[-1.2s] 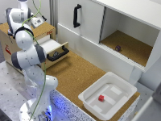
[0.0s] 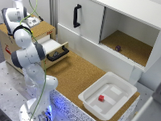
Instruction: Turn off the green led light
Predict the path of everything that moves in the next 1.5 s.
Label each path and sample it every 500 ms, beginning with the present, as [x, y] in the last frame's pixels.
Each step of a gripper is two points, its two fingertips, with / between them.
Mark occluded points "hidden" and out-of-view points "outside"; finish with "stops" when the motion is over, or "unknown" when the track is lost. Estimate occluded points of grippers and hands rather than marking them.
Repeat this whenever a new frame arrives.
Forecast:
gripper: [27, 30]/[19, 34] [27, 29]/[19, 32] [25, 29]/[21, 31] [22, 31]/[22, 32]

